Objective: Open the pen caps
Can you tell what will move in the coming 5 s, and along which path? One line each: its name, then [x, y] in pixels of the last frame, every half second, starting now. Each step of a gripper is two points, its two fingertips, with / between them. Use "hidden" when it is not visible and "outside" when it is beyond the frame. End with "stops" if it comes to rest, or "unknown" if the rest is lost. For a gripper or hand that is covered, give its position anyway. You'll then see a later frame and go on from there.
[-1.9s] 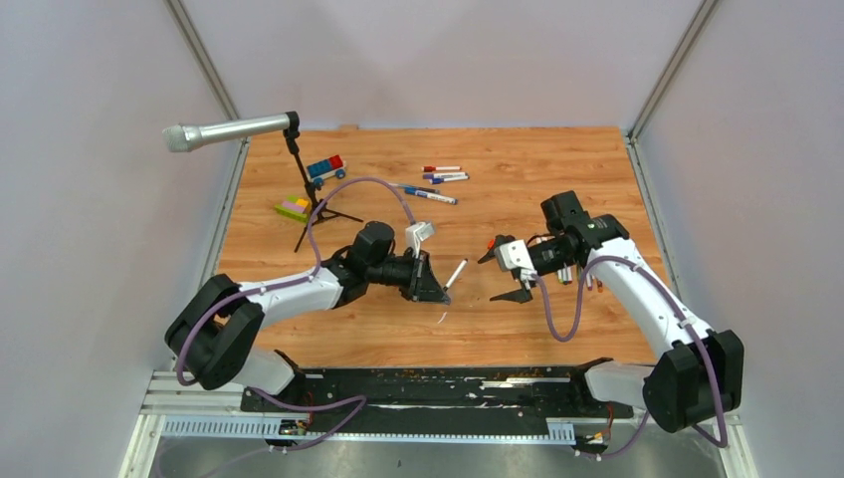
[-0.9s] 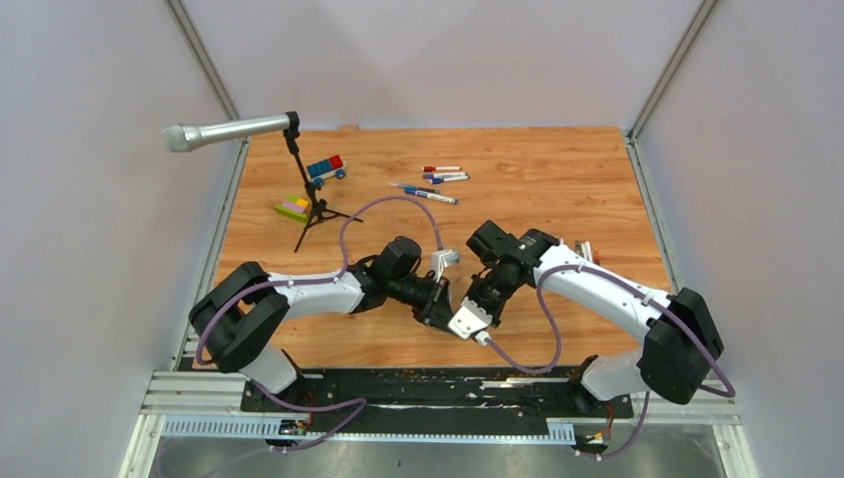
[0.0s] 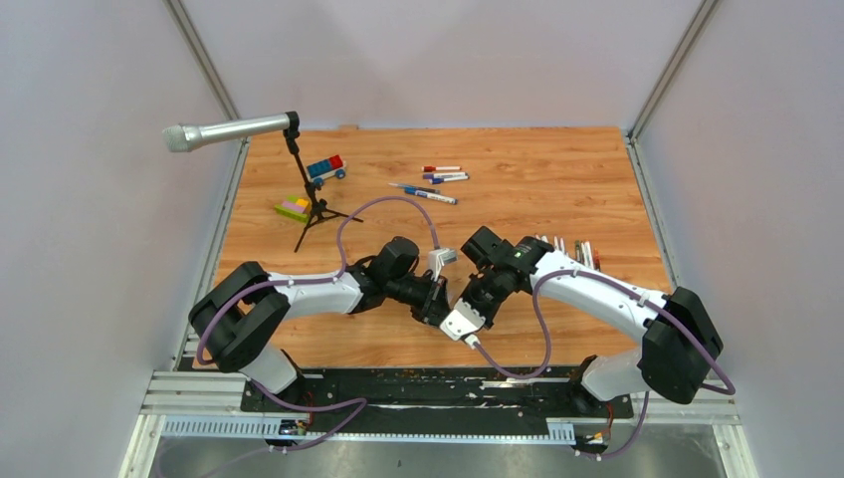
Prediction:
slim white pen: hidden hidden hidden [539, 246] [541, 233] [539, 213] [526, 209] [522, 212] [519, 215] stops
robot's left gripper: [457, 330]/[457, 330] [465, 307]/[465, 307] [450, 344]/[450, 344] [441, 320]/[441, 320] [427, 302]/[427, 302] [408, 271]/[408, 271] [383, 238]/[383, 238] [378, 244]/[378, 244] [376, 243]/[380, 244] [371, 241]/[384, 244] [392, 208]/[414, 208]
robot's right gripper: [465, 313]/[462, 311] [474, 284]/[473, 282] [541, 229]/[540, 227] [528, 238]/[529, 237] [533, 247]/[534, 248] [543, 208]/[544, 208] [521, 206]/[522, 206] [518, 211]/[520, 211] [517, 212]/[522, 212] [518, 215]/[526, 214] [521, 223]/[542, 209]

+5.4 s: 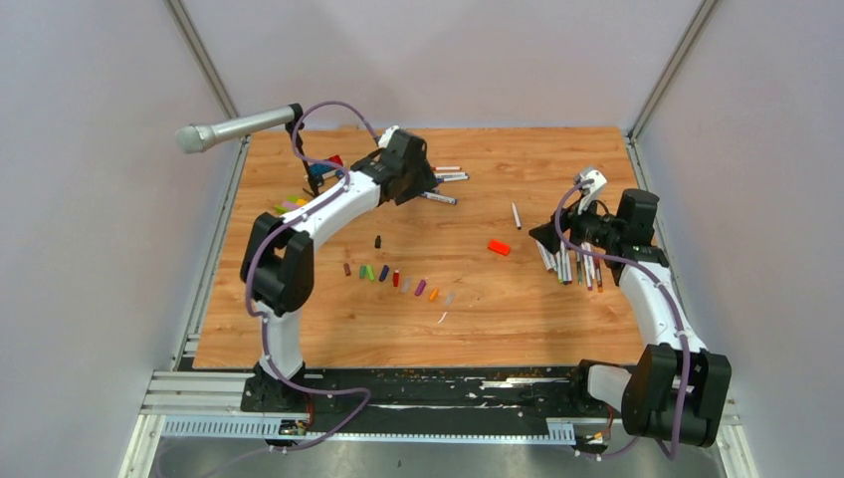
white marker with blue ends: [431, 195] [431, 195] [431, 195] [431, 195] [428, 201] [422, 210] [414, 215] [408, 222] [421, 226] [443, 229] [460, 236]
blue marker cap: hidden hidden hidden hidden hidden hidden hidden hidden [433, 199] [442, 203] [458, 209]
robot's left gripper: [414, 195]/[435, 184] [415, 203]/[431, 190] [426, 207]/[437, 195] [434, 200]/[441, 191] [433, 205]/[439, 198] [418, 221]/[426, 214] [412, 225]/[421, 220] [407, 230]/[407, 230] [418, 230]/[419, 229] [461, 241]/[462, 241] [484, 256]/[484, 256]
robot's right gripper: [530, 230]/[549, 217] [536, 228]/[555, 216] [537, 228]/[555, 216] [537, 228]/[555, 217] [538, 228]/[557, 217] [539, 227]/[557, 217] [540, 227]/[558, 216] [539, 227]/[557, 216] [520, 243]/[529, 225] [486, 254]/[494, 240] [480, 244]/[489, 237]

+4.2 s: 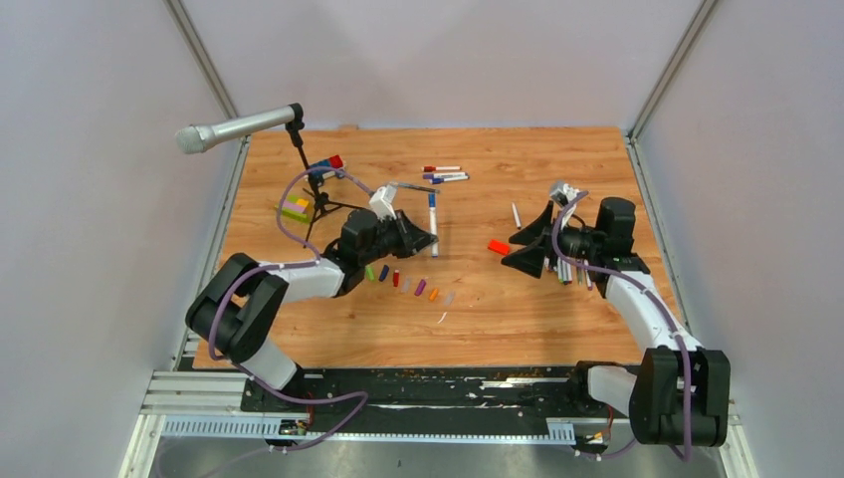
white marker with blue ends: [434, 226] [451, 232] [468, 239] [485, 245] [484, 256] [481, 264] [481, 265] [476, 269] [481, 268] [496, 262] [504, 257]
blue marker cap: [433, 199] [449, 206] [466, 212] [482, 218] [478, 230] [472, 239] [473, 240] hidden hidden hidden hidden
robot's left gripper: [435, 238]/[436, 238] [474, 250]/[475, 250] [489, 257]/[489, 257] [486, 258]/[491, 260] [458, 244]/[473, 258] [468, 232]/[482, 242] [483, 233]/[483, 233] [453, 168]/[454, 168] [428, 141]/[429, 141] [414, 199]/[415, 199] [402, 237]/[404, 237]
robot's right gripper: [502, 258]/[507, 239] [480, 249]/[489, 239] [477, 245]/[484, 241] [476, 248]/[477, 247] [476, 261]/[476, 259] [473, 270]/[472, 268] [472, 270]/[472, 268] [465, 260]/[465, 258] [468, 278]/[468, 275] [487, 265]/[487, 262] [497, 259]/[498, 256]

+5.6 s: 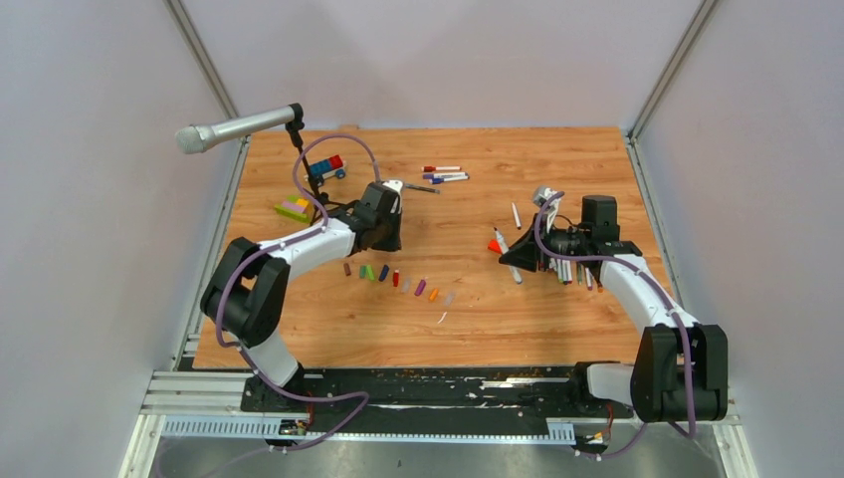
white marker with blue ends: [508, 255] [509, 255] [509, 255] [521, 247] [537, 212] [538, 192] [535, 203] [530, 210] stops
robot's left gripper: [396, 244]/[397, 244] [394, 244]/[395, 244] [388, 245]/[395, 247] [385, 239]/[395, 241] [360, 233]/[394, 240] [356, 248]/[389, 254] [355, 257]/[387, 262] [354, 260]/[386, 263] [359, 261]/[390, 264] [371, 259]/[400, 256] [384, 240]/[413, 230]
robot's right gripper: [499, 258]/[500, 255] [500, 257]/[501, 254] [501, 256]/[502, 254] [510, 251]/[512, 248] [532, 211]/[535, 210] [533, 194]/[536, 194] [530, 206]/[534, 206] [526, 210]/[531, 210] [526, 209]/[533, 209] [523, 209]/[531, 208] [527, 238]/[540, 230]

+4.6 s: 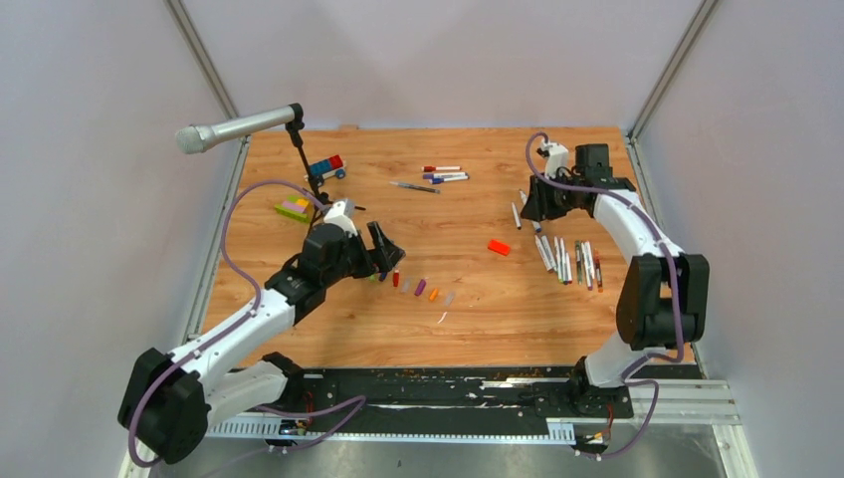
silver microphone on tripod stand: [281, 161] [281, 157] [282, 152] [295, 144] [313, 139] [326, 139] stops
robot's left gripper: [374, 257]/[402, 252] [386, 236]/[416, 225] [390, 201]/[421, 186] [398, 187]/[423, 171] [391, 210]/[413, 195] [392, 206]/[413, 191] [419, 198]/[433, 187] [418, 192]/[424, 185] [418, 189]/[418, 189] [419, 187]/[419, 187] [424, 192]/[425, 191]
robot's right gripper: [522, 215]/[529, 212] [530, 237]/[544, 228] [532, 237]/[544, 227] [532, 237]/[544, 228] [532, 237]/[545, 228] [532, 237]/[545, 228] [532, 237]/[545, 228] [532, 237]/[545, 228] [532, 237]/[545, 228] [532, 237]/[545, 228] [524, 244]/[535, 233]

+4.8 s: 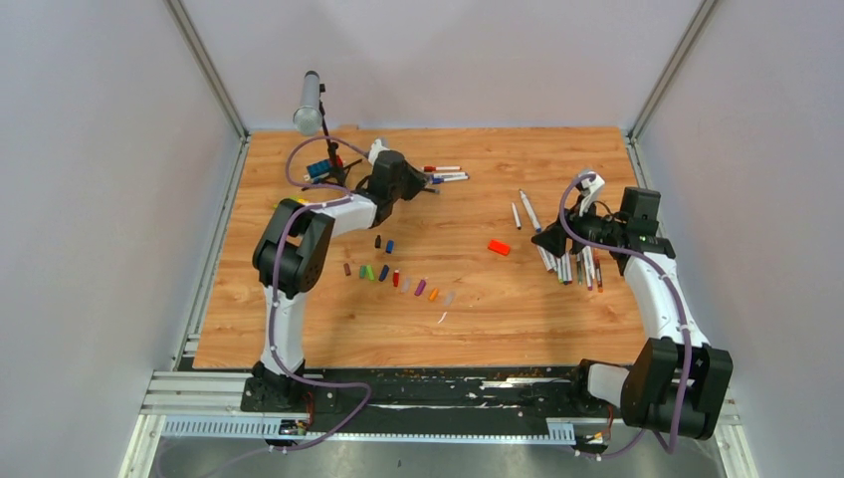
thin dark pen with clear cap: [415, 188] [415, 188] [415, 188] [415, 188] [415, 188] [423, 191] [433, 198] [447, 221] [455, 233] [459, 236] [444, 236]
robot's left gripper: [427, 177]/[427, 177] [406, 221]/[413, 216] [341, 238]/[370, 231] [321, 256]/[351, 249] [321, 260]/[352, 253] [322, 261]/[352, 254] [345, 268]/[369, 259] [354, 264]/[374, 254] [361, 266]/[378, 255] [388, 262]/[403, 247] [406, 247]/[422, 230]
robot's right gripper: [532, 238]/[544, 228] [480, 227]/[489, 211] [429, 201]/[437, 194] [425, 195]/[433, 188] [425, 193]/[433, 187] [427, 192]/[432, 187] [441, 206]/[441, 205] [465, 243]/[467, 241] [462, 241]/[463, 241] [465, 244]/[466, 244] [451, 245]/[451, 244]

